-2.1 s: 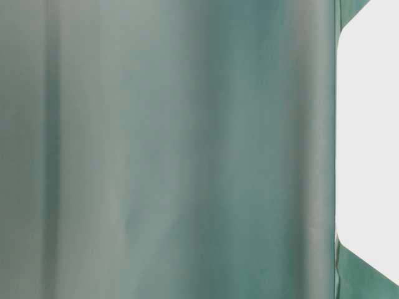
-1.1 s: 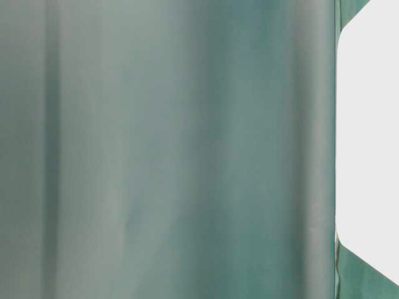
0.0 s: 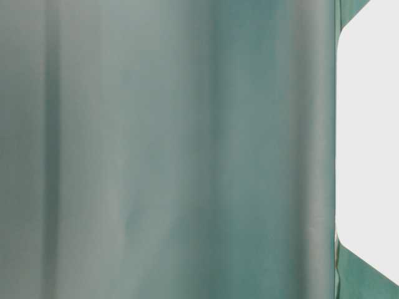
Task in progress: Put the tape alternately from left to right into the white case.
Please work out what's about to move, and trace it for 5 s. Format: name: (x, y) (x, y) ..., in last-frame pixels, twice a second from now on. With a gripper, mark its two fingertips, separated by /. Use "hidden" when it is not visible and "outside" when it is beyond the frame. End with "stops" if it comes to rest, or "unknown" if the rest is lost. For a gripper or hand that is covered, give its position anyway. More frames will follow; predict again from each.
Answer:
left gripper: outside outside outside outside (398, 72)/(398, 135) (398, 84)/(398, 137) (398, 87)/(398, 131) outside outside outside (398, 156)/(398, 165)

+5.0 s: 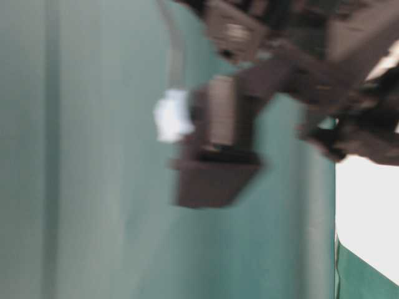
black tape roll: hidden hidden (382, 148) (371, 118) (376, 61) (385, 55) (397, 56) stops
left gripper: (398, 156)/(398, 165) (398, 153)/(396, 158) (398, 149)/(390, 149) (391, 125)/(379, 122) (394, 64)/(382, 65) (398, 59)/(390, 60) (398, 50)/(369, 61) (362, 25)/(333, 39) outside outside outside

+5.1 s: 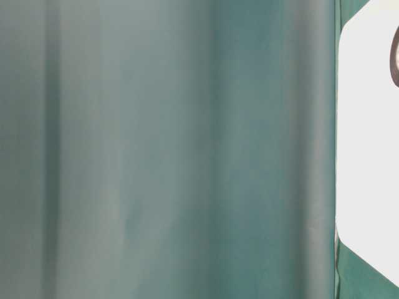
red tape roll: hidden hidden hidden hidden hidden hidden hidden hidden (370, 233) (356, 227) (361, 223)
right gripper: outside outside (358, 284)/(387, 298) (377, 275)/(392, 298) (396, 266)/(398, 298) (398, 262)/(398, 290) (398, 259)/(398, 279) (398, 255)/(398, 268) (378, 234)/(393, 241) (366, 226)/(382, 230) (373, 221)/(383, 223)

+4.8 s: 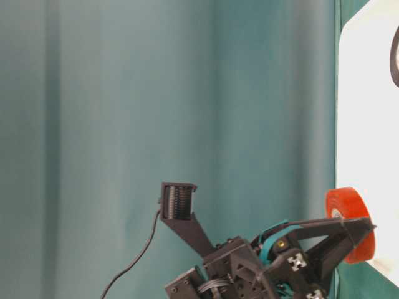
red tape roll: (350, 225) (375, 221) (394, 208) stops
right gripper: (362, 222)/(375, 226) (387, 219)/(394, 221) (381, 213)/(398, 220) (315, 208)/(342, 216) (318, 258)/(346, 273) outside outside outside outside outside outside

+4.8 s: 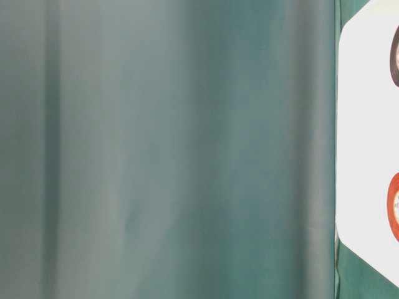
yellow tape roll: hidden hidden hidden hidden hidden hidden hidden hidden (390, 70) (350, 82) (334, 71)
left gripper: outside (398, 0)/(398, 20) outside outside outside outside outside (398, 0)/(398, 16) (394, 74)/(375, 84) (346, 84)/(334, 84) (331, 71)/(322, 71)

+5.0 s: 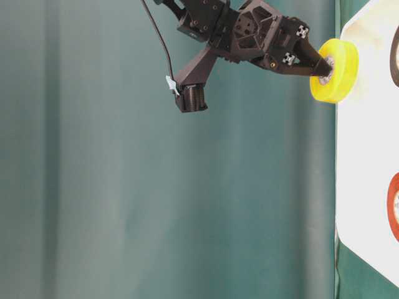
yellow tape roll: (334, 71) (364, 64) (363, 64) (382, 63) stops
left gripper: (331, 71)/(322, 71) (359, 64)/(349, 65) (360, 64)/(350, 65) (365, 62)/(344, 62) (325, 40)/(311, 39) outside outside outside outside outside outside

